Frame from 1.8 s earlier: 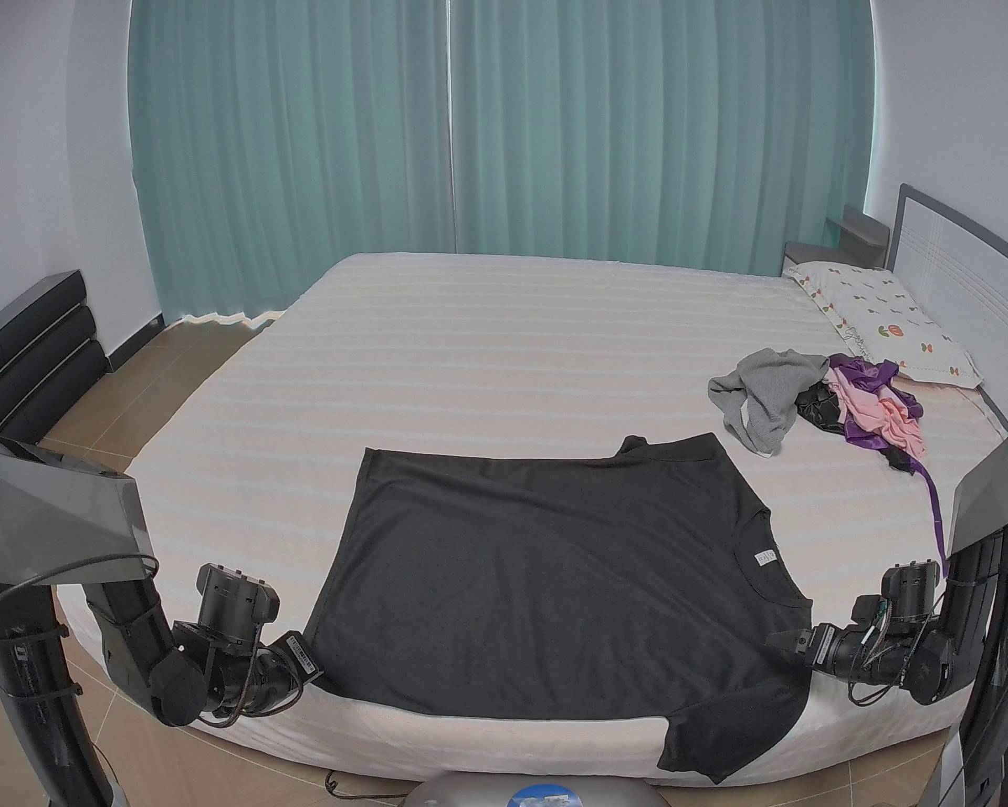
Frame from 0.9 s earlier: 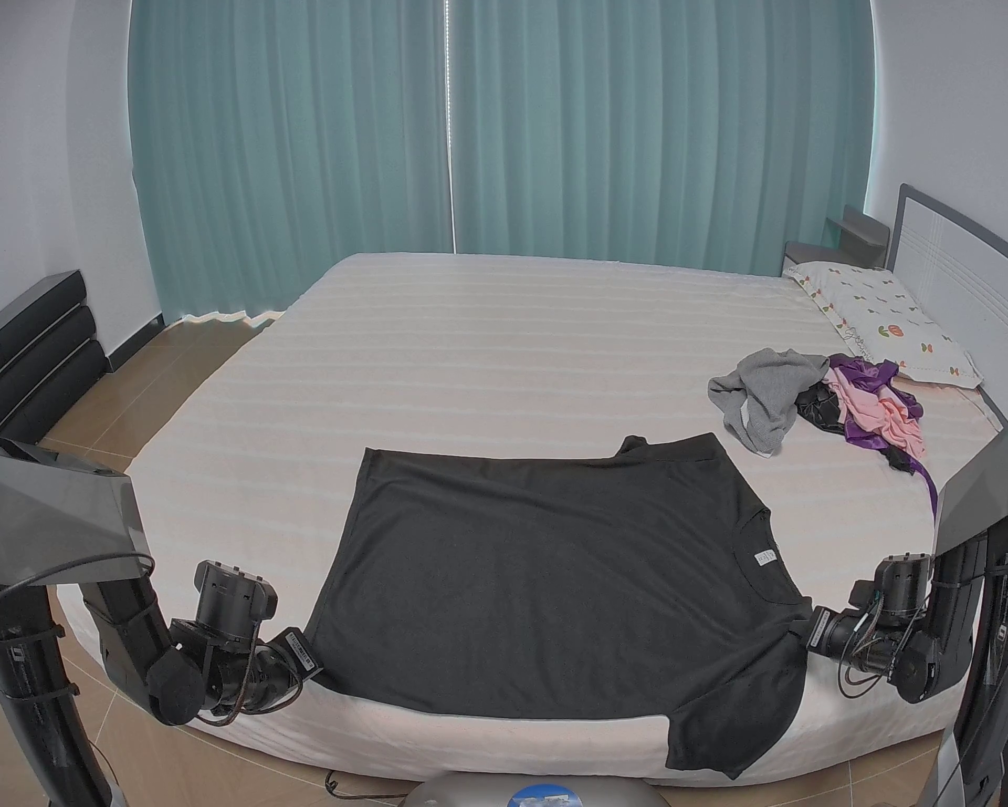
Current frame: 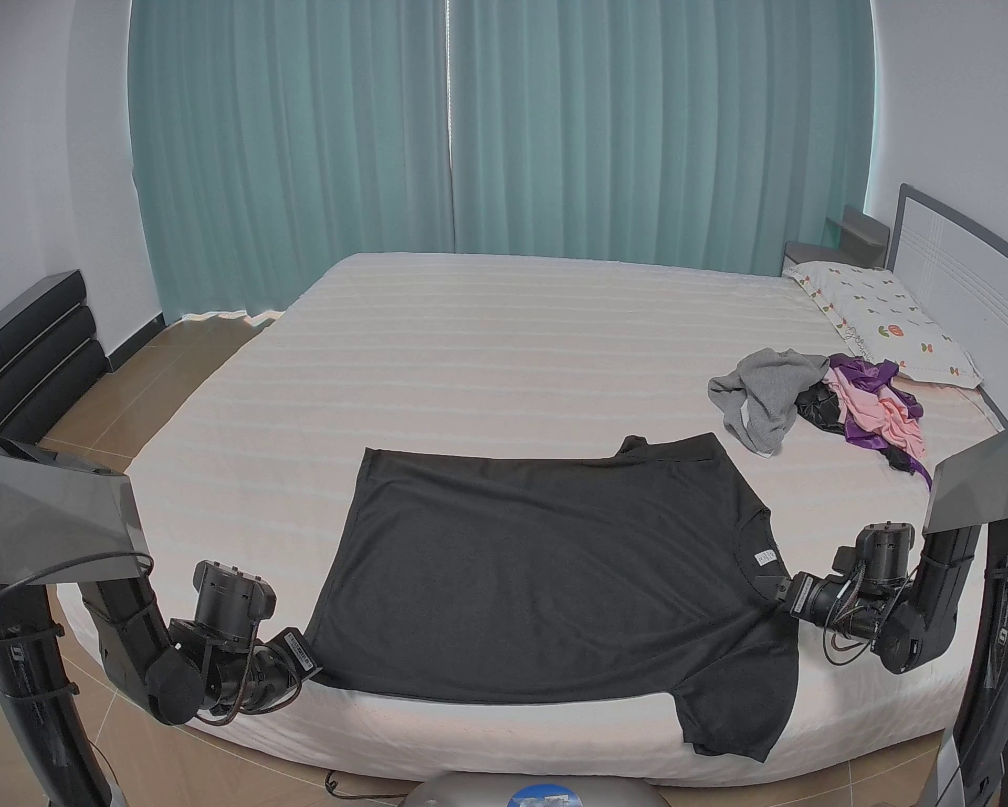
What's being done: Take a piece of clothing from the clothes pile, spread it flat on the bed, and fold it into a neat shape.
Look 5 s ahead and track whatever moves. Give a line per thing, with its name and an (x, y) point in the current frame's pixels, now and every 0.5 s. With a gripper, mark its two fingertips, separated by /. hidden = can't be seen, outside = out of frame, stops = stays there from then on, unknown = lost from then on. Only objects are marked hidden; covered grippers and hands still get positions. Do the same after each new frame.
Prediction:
black T-shirt: (569, 580) (569, 580) (569, 580) (569, 580) (569, 581) (569, 588) (567, 597) (567, 610) (567, 624) (568, 631) (570, 632)
robot's left gripper: (307, 670)/(310, 667) (302, 668)/(306, 665) (300, 668)/(303, 666) (300, 669)/(304, 667) (298, 674)/(302, 672) (291, 680)/(295, 678) (283, 697)/(287, 696) (277, 714)/(282, 713) (272, 733)/(276, 733) (272, 752)/(277, 752) (271, 729)/(276, 729)
robot's right gripper: (759, 581)/(802, 598) (777, 623)/(822, 634) (752, 674)/(799, 678) (743, 688)/(789, 690) (782, 696)/(784, 696) (798, 712)/(801, 712) (809, 729)/(812, 729) (816, 739)/(819, 739) (823, 751)/(825, 751) (826, 763)/(829, 762) (832, 739)/(835, 739)

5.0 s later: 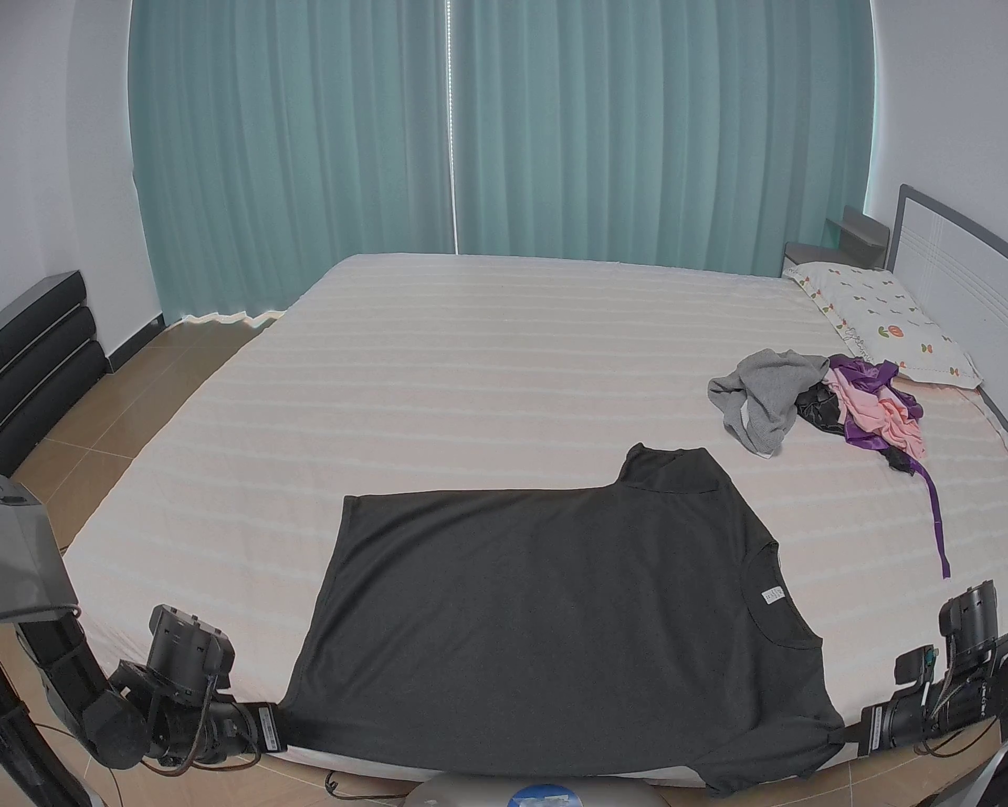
black T-shirt: (570, 632) (572, 601) (568, 593) stops
robot's left gripper: (271, 729)/(276, 729) (275, 659)/(279, 657) (280, 634)/(284, 632) (285, 630)/(289, 628) (280, 649)/(284, 647) (278, 631)/(282, 629) (287, 631)/(290, 629) (301, 621)/(305, 619) (307, 622)/(317, 616) (285, 627)/(335, 584) (274, 609)/(318, 561)
robot's right gripper: (832, 739)/(835, 739) (831, 669)/(834, 669) (815, 639)/(818, 639) (807, 621)/(810, 621) (832, 639)/(834, 639) (825, 622)/(827, 622) (805, 615)/(808, 615) (790, 603)/(793, 604) (778, 615)/(782, 615) (754, 611)/(804, 619) (780, 620)/(819, 619)

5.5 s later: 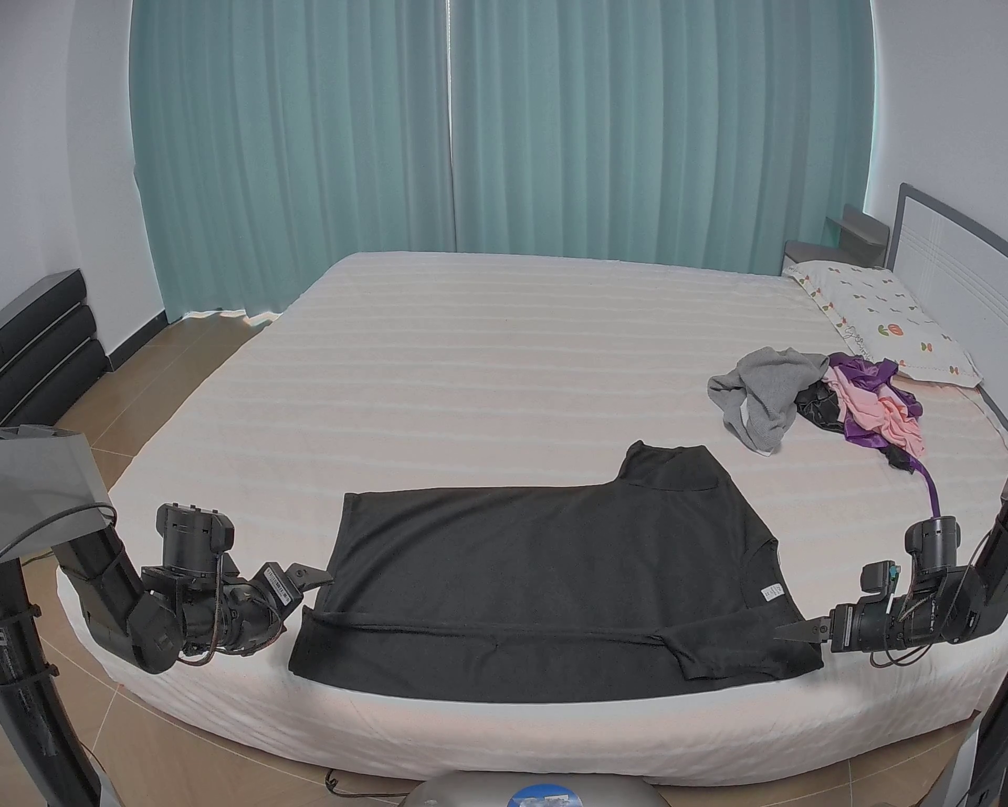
black T-shirt: (565, 588) (564, 577) (565, 585) (543, 592) (529, 603) (529, 613) stops
robot's left gripper: (284, 627)/(328, 580) (283, 627)/(328, 580) (288, 628)/(334, 582) (288, 626)/(334, 579) (267, 615)/(310, 565) (254, 644)/(304, 602) (252, 650)/(304, 612) (269, 622)/(272, 619) stops
robot's right gripper: (777, 633)/(814, 634) (776, 630)/(813, 634) (776, 628)/(813, 633) (777, 627)/(814, 631) (771, 631)/(809, 634) (766, 637)/(804, 639) (766, 638)/(804, 640) (757, 641)/(796, 641) (723, 634)/(762, 632) (710, 648)/(751, 644) (734, 650)/(736, 650)

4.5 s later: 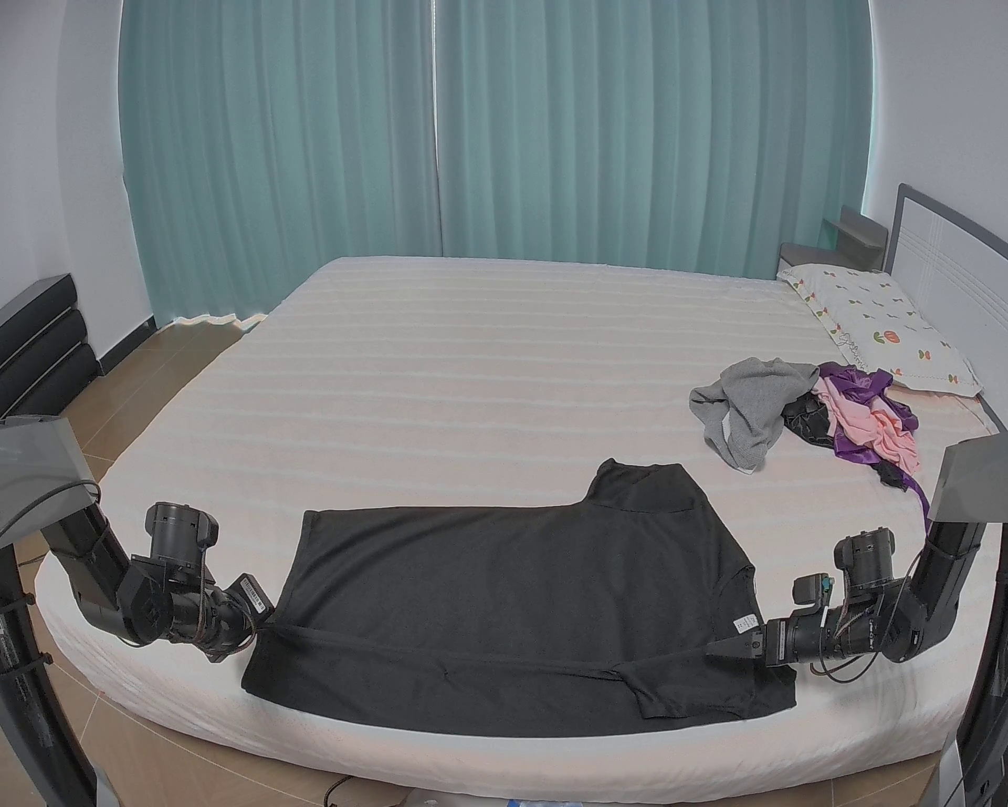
black T-shirt: (529, 613) (529, 613) (529, 613) (529, 615) (531, 615) (530, 612) (529, 610) (529, 610) (529, 610) (530, 609) (550, 610)
robot's left gripper: (268, 625)/(271, 623) (268, 627)/(271, 625) (258, 632)/(261, 629) (248, 632)/(251, 630) (239, 632)/(242, 629) (252, 624)/(255, 622) (265, 617)/(268, 615) (272, 617)/(275, 614) (247, 643)/(296, 599) (230, 628)/(275, 576) (230, 628)/(275, 577)
robot's right gripper: (710, 648)/(751, 644) (734, 650)/(736, 650) (754, 639)/(757, 639) (777, 644)/(779, 644) (787, 646)/(789, 645) (772, 623)/(774, 623) (753, 617)/(755, 618) (743, 620)/(747, 621) (734, 609)/(775, 617) (768, 587)/(804, 609) (767, 585)/(803, 607)

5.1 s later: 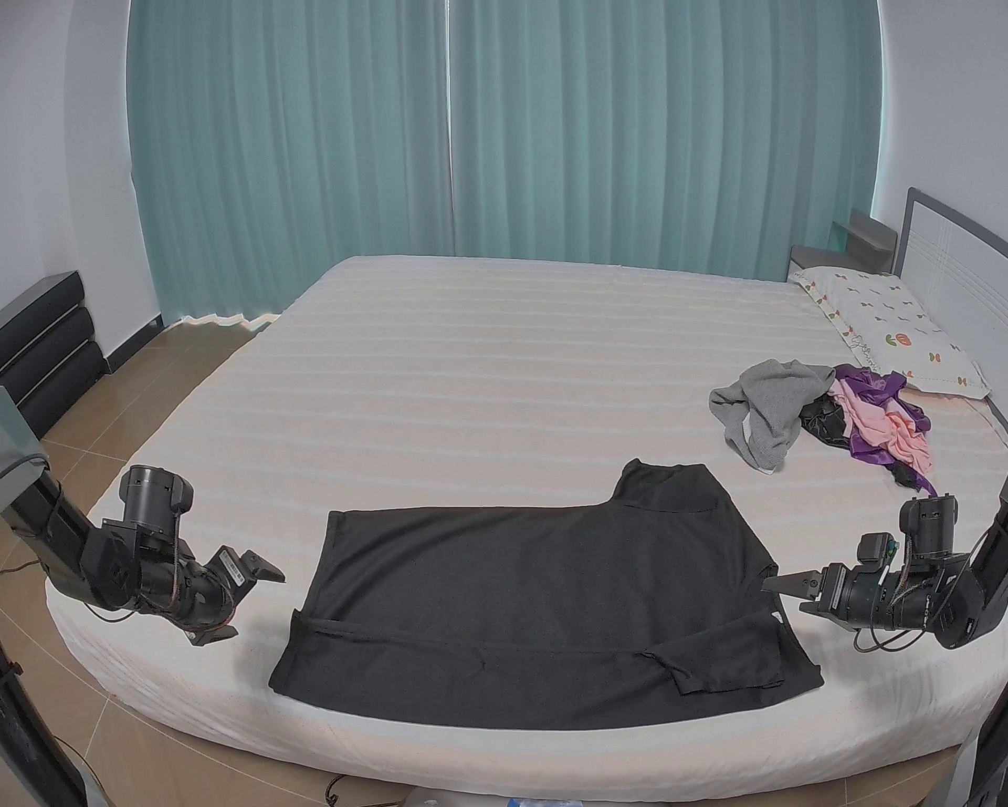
robot's left gripper: (236, 630)/(282, 580) (269, 590)/(314, 537) (305, 533)/(349, 493) (319, 519)/(362, 487) (342, 512)/(349, 506) (324, 487)/(326, 485) (324, 492)/(326, 489) (323, 497)/(325, 494) (323, 498)/(325, 495) (322, 498)/(324, 495) (314, 488)/(316, 486)
robot's right gripper: (766, 585)/(802, 607) (761, 587)/(798, 608) (760, 591)/(797, 611) (759, 595)/(797, 615) (758, 594)/(795, 614) (750, 552)/(792, 572) (714, 495)/(758, 517) (694, 475)/(738, 496) (691, 476)/(734, 496) (716, 491)/(718, 492) (733, 477)/(735, 478)

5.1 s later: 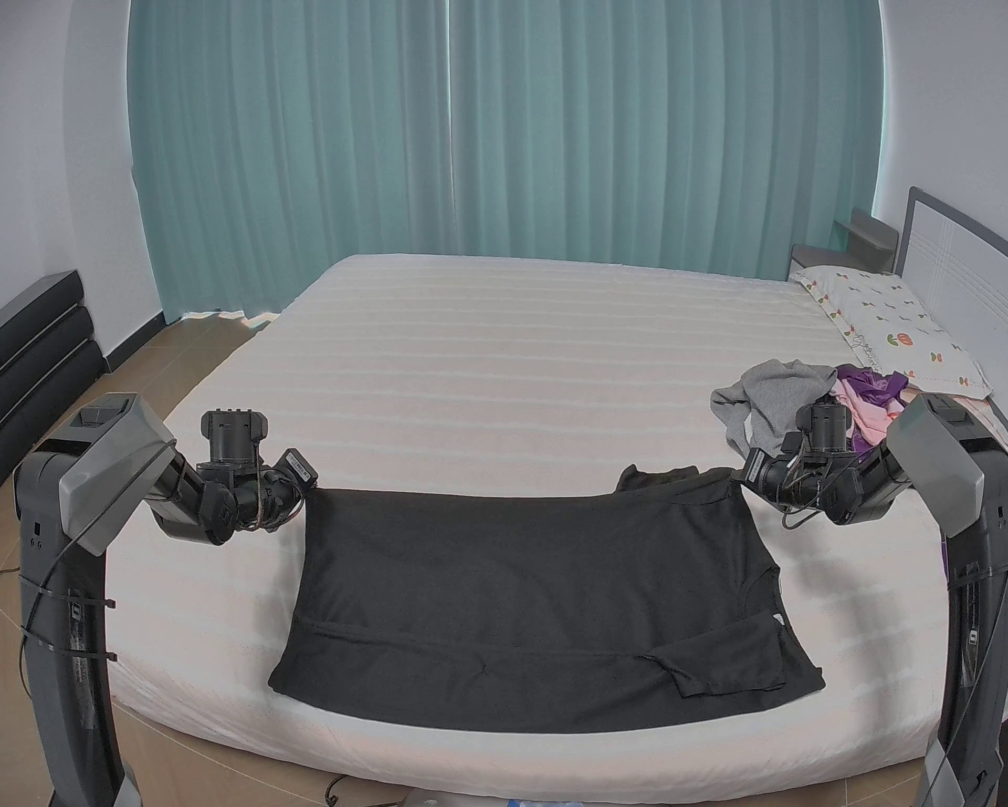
black T-shirt: (545, 604) (545, 602) (545, 606) (545, 619) (545, 633) (545, 641) stops
robot's left gripper: (311, 487)/(313, 484) (308, 480)/(310, 478) (307, 487)/(309, 485) (301, 502)/(303, 499) (290, 529)/(293, 526) (287, 581)/(290, 578) (281, 608)/(305, 587) (267, 578)/(310, 534) (289, 574)/(332, 532) (303, 556)/(306, 554) (290, 552)/(292, 549)
robot's right gripper: (734, 478)/(736, 479) (742, 465)/(744, 466) (747, 472)/(749, 474) (765, 492)/(767, 493) (777, 526)/(779, 528) (785, 591)/(787, 592) (775, 612)/(789, 617) (767, 563)/(806, 589) stops

